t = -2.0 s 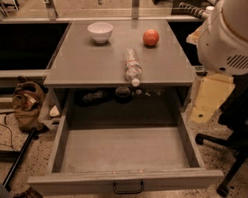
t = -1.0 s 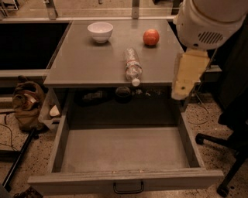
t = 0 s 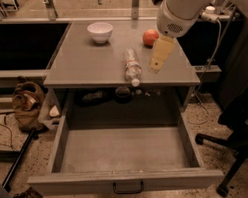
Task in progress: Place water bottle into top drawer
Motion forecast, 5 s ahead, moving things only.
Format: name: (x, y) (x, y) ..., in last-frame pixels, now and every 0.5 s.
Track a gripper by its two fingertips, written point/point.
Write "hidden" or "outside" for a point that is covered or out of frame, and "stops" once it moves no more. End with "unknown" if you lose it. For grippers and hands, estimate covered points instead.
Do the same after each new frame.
robot gripper: (153, 72)/(159, 22) (147, 73)/(155, 25) (139, 69)/(152, 28) (129, 63)/(150, 30) (124, 59)/(152, 35) (120, 59)/(153, 43) (118, 58)/(153, 46) (112, 63)/(148, 51) (105, 67)/(142, 56) (105, 72)/(139, 61) (111, 72)/(133, 62)

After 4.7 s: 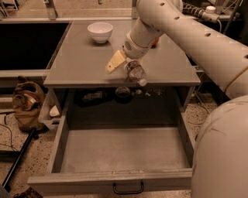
clear plastic water bottle: (133, 67) (130, 69) (135, 70) (139, 79) (137, 91) (131, 105) (124, 118) (118, 127) (116, 134) (114, 138) (114, 138)
robot gripper: (107, 72)/(138, 62) (113, 71)/(130, 63) (119, 71)/(133, 62) (124, 81)/(136, 71) (122, 94)/(133, 83) (116, 108)/(127, 97) (111, 122)/(121, 111) (105, 129)/(115, 119) (103, 135)/(113, 125) (102, 139)/(112, 129) (102, 139)/(112, 129)

